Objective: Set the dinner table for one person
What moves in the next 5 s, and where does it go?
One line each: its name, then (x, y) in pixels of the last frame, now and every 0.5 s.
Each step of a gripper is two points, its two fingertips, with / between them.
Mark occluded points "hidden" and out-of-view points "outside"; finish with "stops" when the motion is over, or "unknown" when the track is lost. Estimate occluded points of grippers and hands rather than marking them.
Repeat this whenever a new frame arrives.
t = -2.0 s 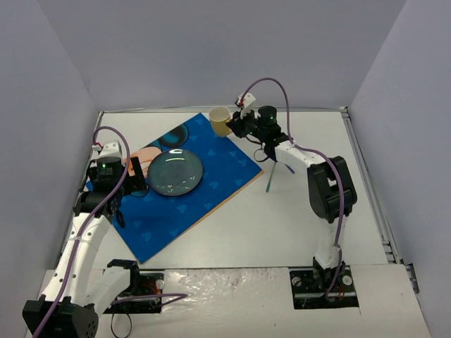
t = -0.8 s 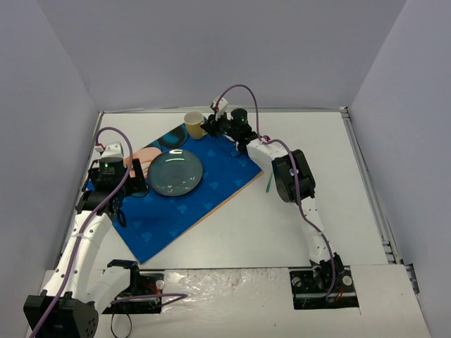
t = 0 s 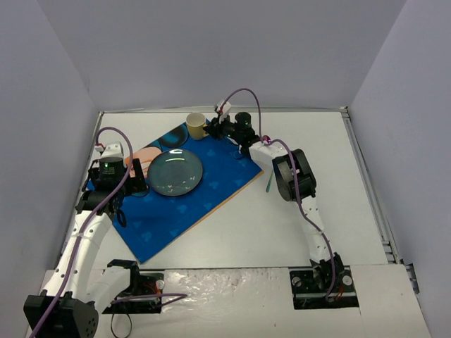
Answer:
iridescent green fork: (273, 169) (273, 169) (273, 169) (273, 169) (273, 169) (273, 169) (268, 169) (209, 162) (171, 191) (158, 201) (149, 209)
robot's left gripper: (112, 187)/(138, 181) (112, 187)/(138, 180) (112, 186)/(138, 180) (113, 186)/(140, 180) (113, 186)/(140, 180) (113, 186)/(140, 180) (114, 186)/(140, 180) (104, 183)/(132, 175) (87, 194)/(117, 184) (90, 200)/(120, 190) (90, 201)/(120, 191)
robot's right gripper: (206, 127)/(207, 126) (221, 132)/(231, 124) (267, 127)/(284, 127) (277, 155)/(291, 156) (272, 168)/(280, 169) (276, 168)/(278, 168) (276, 167)/(276, 167) (214, 157)/(214, 157) (159, 198)/(159, 198) (150, 206)/(150, 206) (149, 207)/(149, 207)

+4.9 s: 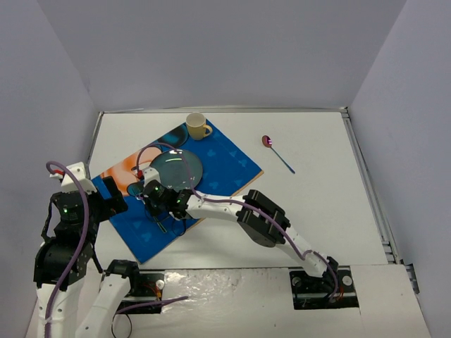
iridescent purple spoon: (277, 153) (277, 153) (277, 153) (277, 153) (277, 153) (277, 153) (277, 153) (276, 152) (250, 152) (229, 155) (223, 157)
robot's left gripper: (90, 201)/(120, 191) (90, 200)/(120, 191) (90, 200)/(120, 191) (88, 194)/(119, 186) (98, 198)/(127, 192) (94, 204)/(124, 198) (86, 210)/(116, 202) (70, 205)/(103, 197) (76, 202)/(109, 195) stops
robot's right gripper: (149, 207)/(149, 207) (149, 208)/(149, 208) (145, 210)/(152, 206) (166, 173)/(179, 165) (261, 145)/(274, 143) (275, 155)/(285, 152) (274, 153)/(280, 151) (276, 152)/(276, 152) (251, 147)/(251, 147) (228, 153)/(228, 153) (223, 156)/(223, 156)

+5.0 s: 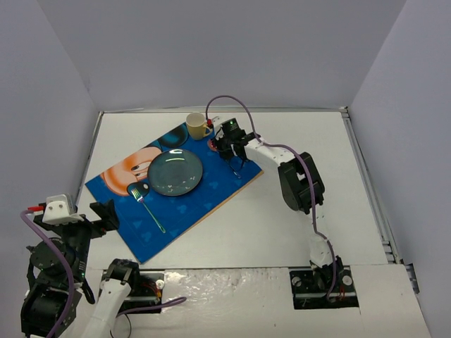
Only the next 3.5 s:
robot's left gripper: (79, 204)/(112, 197) (81, 204)/(113, 197) (81, 205)/(113, 198) (81, 205)/(113, 198) (76, 208)/(108, 199) (76, 211)/(108, 202) (80, 215)/(110, 205) (80, 215)/(111, 205)
robot's right gripper: (222, 156)/(222, 156) (221, 155)/(221, 155) (220, 157)/(220, 157) (221, 160)/(228, 155) (269, 133)/(291, 128) (323, 159)/(354, 164) (319, 162)/(349, 169) (324, 162)/(354, 170)

